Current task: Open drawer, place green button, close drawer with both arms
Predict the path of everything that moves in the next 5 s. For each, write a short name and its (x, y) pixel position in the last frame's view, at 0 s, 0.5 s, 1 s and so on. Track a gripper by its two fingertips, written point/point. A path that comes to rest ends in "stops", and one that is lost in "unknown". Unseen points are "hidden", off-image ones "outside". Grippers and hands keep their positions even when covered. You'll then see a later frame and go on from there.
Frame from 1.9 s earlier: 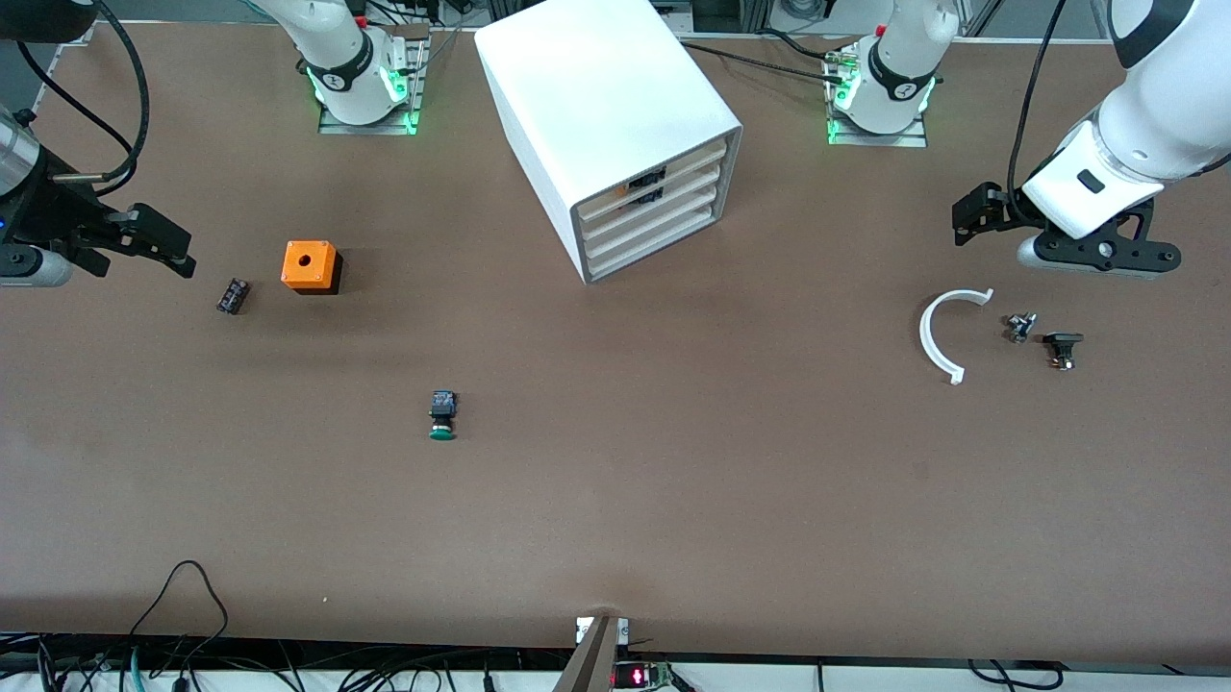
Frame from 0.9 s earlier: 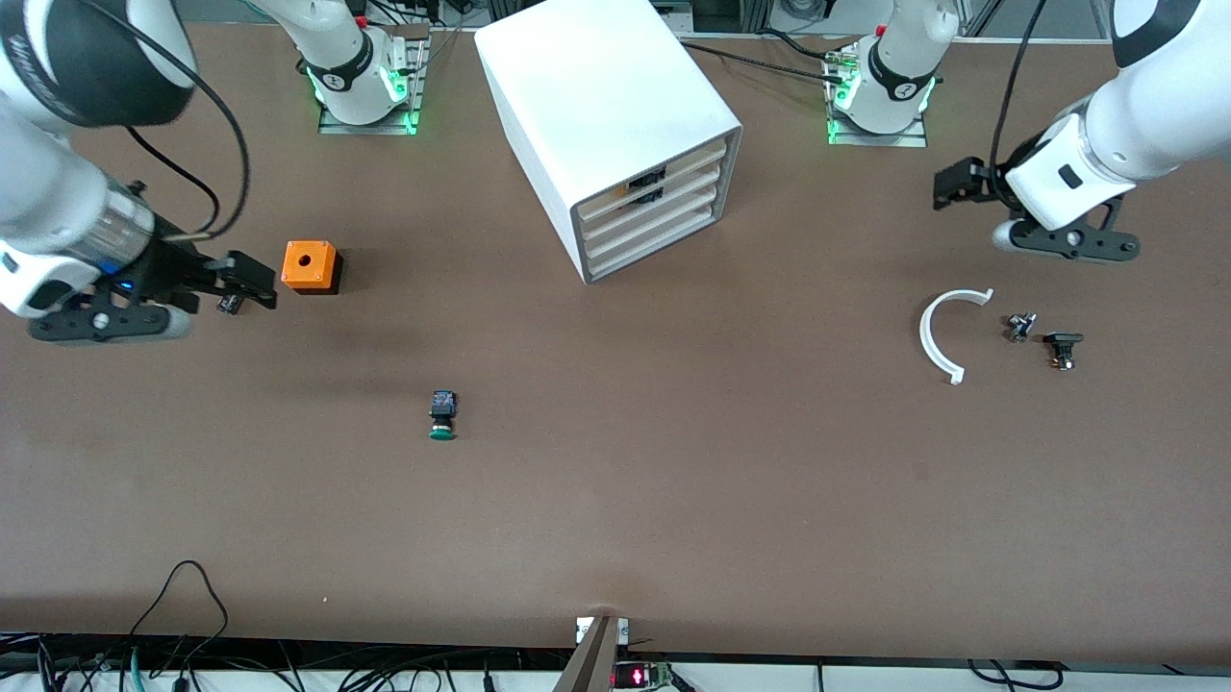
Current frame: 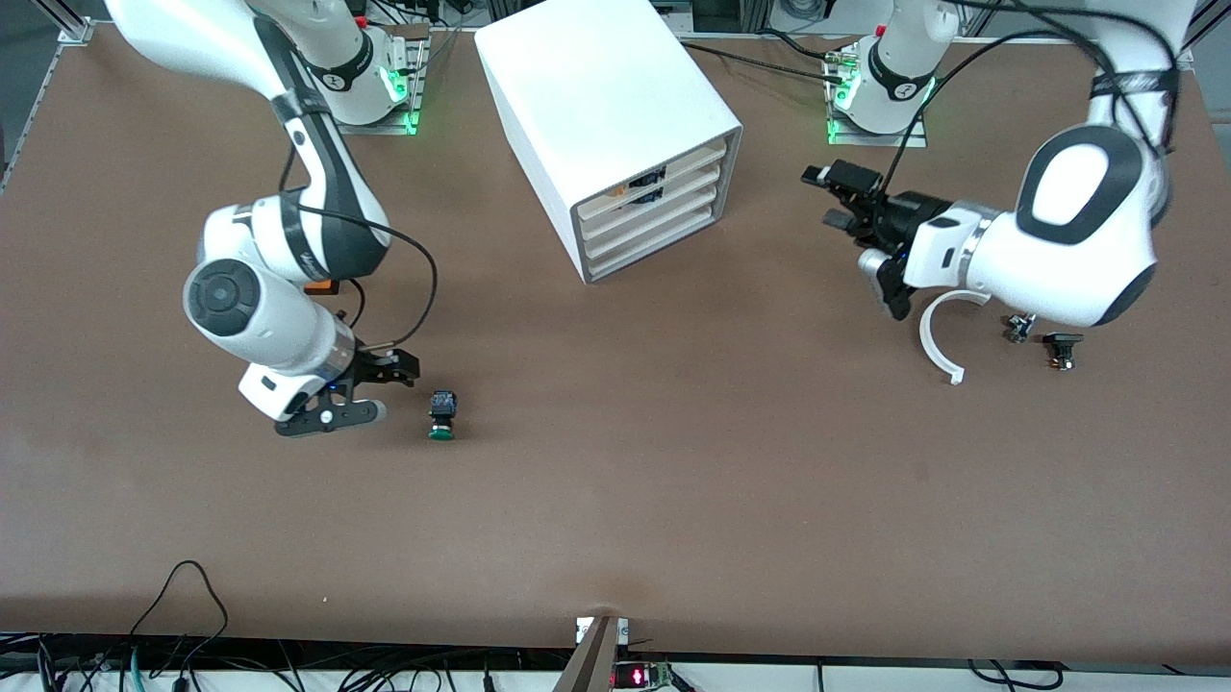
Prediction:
green push button: (442, 415) (442, 415) (442, 415) (442, 415) (442, 417) (436, 422) (417, 419) (439, 400) (526, 360) (629, 317) (656, 309)
white drawer: (627, 190) (627, 190) (627, 190) (627, 190) (627, 190) (632, 196) (654, 226) (669, 249) stops
robot's left gripper: (806, 174)/(826, 212) (756, 210)/(753, 244) (703, 222)/(699, 252) (681, 210)/(680, 234) (672, 208)/(672, 214) (672, 212)/(672, 217) (705, 257)/(705, 261) (724, 279)/(725, 284) (737, 286)/(739, 302) (782, 292)/(796, 319) (855, 304)/(898, 319)
robot's right gripper: (348, 391)/(406, 381) (397, 408)/(449, 398) (415, 410)/(465, 404) (428, 409)/(461, 407) (433, 412)/(455, 411) (427, 406)/(450, 406) (400, 402)/(425, 404) (441, 377)/(465, 388) (539, 341)/(556, 361) (648, 300)/(659, 322) (697, 297)/(708, 317)

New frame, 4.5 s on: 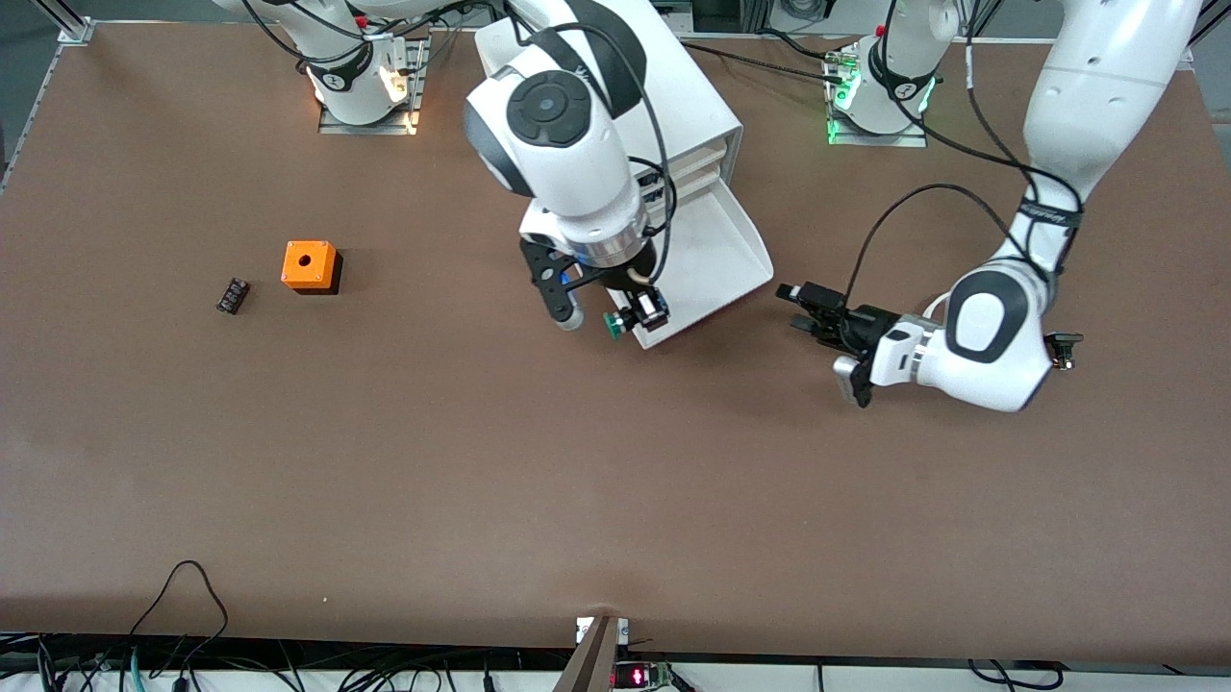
green push button: (627, 317) (654, 309) (682, 301) (692, 298) (692, 298) (692, 298) (692, 298) (692, 298) (692, 298) (678, 284) (660, 256)
white drawer: (673, 258) (673, 258) (673, 258) (673, 258) (673, 258) (673, 258) (673, 258) (673, 258) (673, 258) (661, 242) (644, 216)
robot's left gripper: (777, 291)/(790, 318) (851, 302)/(892, 319) (899, 337)/(957, 340) (915, 351)/(977, 353) (914, 359)/(974, 353) (883, 383)/(937, 366) (797, 372)/(843, 350) (745, 349)/(789, 325) (715, 346)/(757, 323) (684, 318)/(727, 299) (660, 289)/(704, 273)
robot's right gripper: (643, 302)/(655, 324) (696, 298)/(706, 318) (696, 287)/(707, 305) (694, 282)/(709, 306) (691, 276)/(717, 318) (647, 316)/(673, 363) (554, 351)/(601, 385) (397, 395)/(452, 412) (288, 404)/(344, 410) (199, 371)/(261, 376) (159, 330)/(226, 335)

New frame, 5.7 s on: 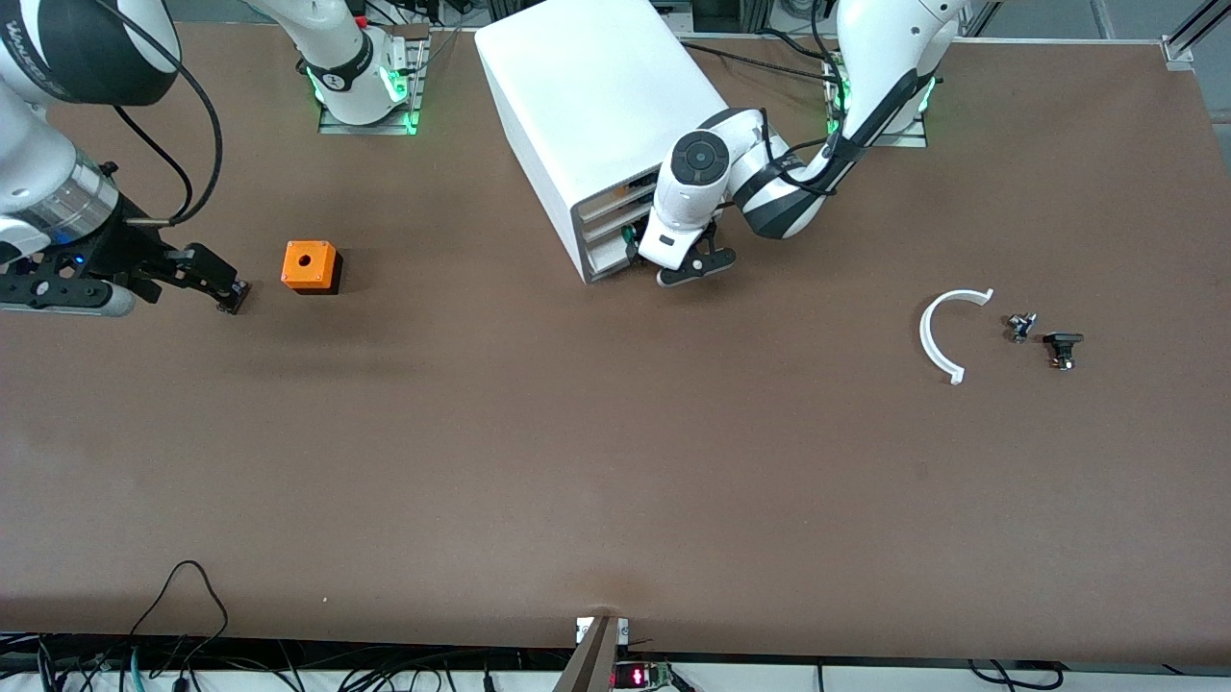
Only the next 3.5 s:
robot's left gripper: (642, 260)/(687, 245) (638, 252)/(683, 238) (642, 259)/(687, 244) (706, 308)/(759, 300) (784, 308)/(849, 310) (911, 288)/(983, 301) (977, 277)/(1053, 290) (980, 268)/(1056, 281)
robot's right gripper: (159, 297)/(229, 302) (161, 293)/(232, 297) (168, 291)/(240, 294) (134, 259)/(210, 263) stops

